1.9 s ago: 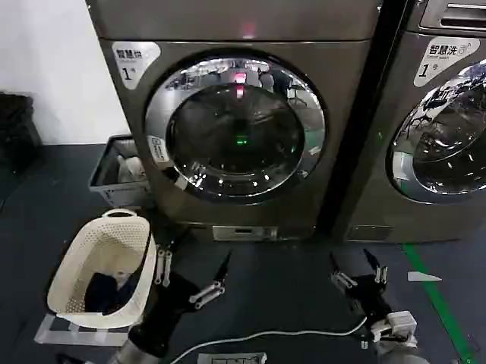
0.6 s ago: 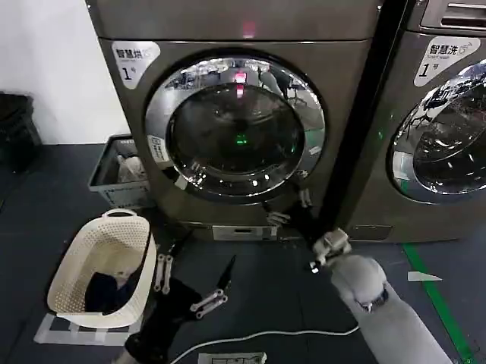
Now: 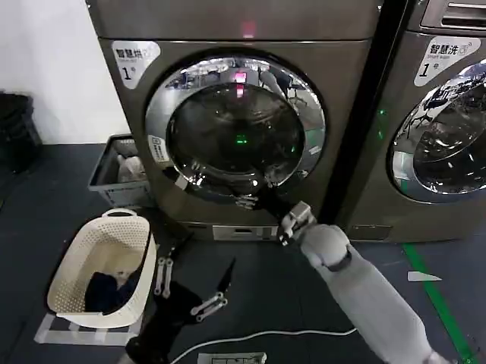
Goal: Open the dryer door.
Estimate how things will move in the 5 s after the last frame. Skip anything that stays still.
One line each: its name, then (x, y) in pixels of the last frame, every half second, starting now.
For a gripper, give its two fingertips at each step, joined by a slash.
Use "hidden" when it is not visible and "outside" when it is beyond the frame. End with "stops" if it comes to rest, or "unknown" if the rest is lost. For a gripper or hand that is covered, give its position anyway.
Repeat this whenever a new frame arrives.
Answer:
left gripper: (192, 234)/(235, 258) (193, 235)/(236, 259) (193, 236)/(236, 260) (192, 237)/(236, 261) (192, 237)/(235, 262) (193, 238)/(236, 262) (193, 239)/(237, 264) (194, 240)/(237, 264) (194, 241)/(237, 265) (186, 240)/(230, 262) (146, 227)/(192, 248)
right gripper: (226, 187)/(251, 165) (204, 180)/(227, 157) (185, 176)/(210, 152) (173, 174)/(199, 149) (161, 172)/(187, 148) (156, 168)/(180, 146) (154, 166)/(177, 145) (152, 166)/(174, 144) (149, 168)/(170, 144) (146, 175)/(166, 148) (141, 185)/(162, 154)

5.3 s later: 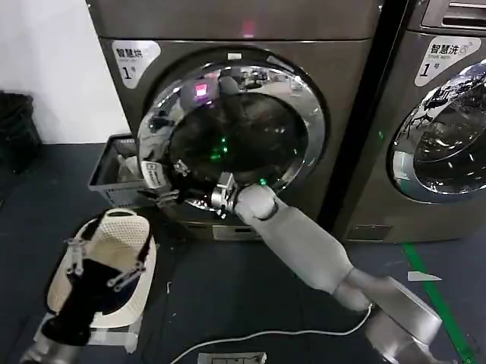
round chrome-rimmed dryer door: (230, 139) (231, 152) (237, 170) (246, 185) (263, 190) (281, 196) (309, 197) (351, 194) (394, 190) (405, 184) (409, 176)
left gripper: (104, 212)/(150, 234) (92, 203)/(139, 224) (98, 197)/(142, 225) (112, 193)/(152, 227) (157, 196)/(192, 232) (202, 199)/(232, 238) (248, 197)/(275, 237) (296, 190)/(322, 226) (343, 183)/(368, 215) (315, 204)/(330, 234) (269, 232)/(271, 261)
right gripper: (137, 192)/(159, 158) (153, 231)/(167, 184) (182, 276)/(185, 216) (205, 312)/(200, 242) outside outside outside outside outside outside outside

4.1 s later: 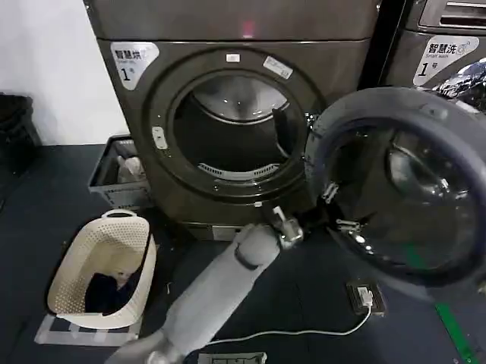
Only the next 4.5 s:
round chrome-rimmed dryer door: (402, 190) (406, 182) (410, 175) (412, 169) stops
left gripper: (352, 182)/(377, 213) (306, 210)/(318, 240) (260, 237)/(259, 266) (209, 259)/(198, 282) (150, 260)/(141, 265) (130, 265)/(120, 273) (100, 264)/(92, 268) (104, 274)/(96, 279) (107, 273)/(99, 278) (108, 274)/(100, 278)

